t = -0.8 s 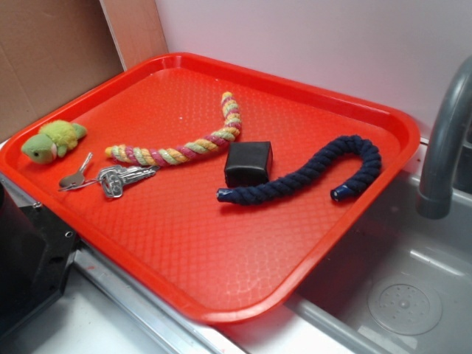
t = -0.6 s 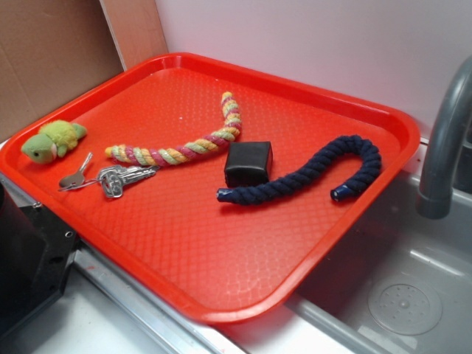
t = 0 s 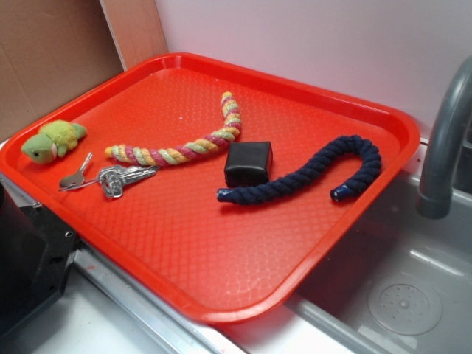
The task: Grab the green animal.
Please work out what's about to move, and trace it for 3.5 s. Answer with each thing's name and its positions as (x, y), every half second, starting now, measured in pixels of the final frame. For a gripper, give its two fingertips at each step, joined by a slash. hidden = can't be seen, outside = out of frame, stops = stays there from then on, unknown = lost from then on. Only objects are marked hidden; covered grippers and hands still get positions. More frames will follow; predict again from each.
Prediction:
green plush turtle: (54, 141) (54, 141) (54, 141) (54, 141) (54, 141) (54, 141) (53, 139) (52, 108)
robot's right gripper: outside (1, 4)/(40, 10) (2, 67)/(39, 79) (22, 125)/(53, 141) (32, 130)/(58, 147) (36, 144)/(60, 159) (38, 143)/(56, 157) (38, 124)/(54, 139)

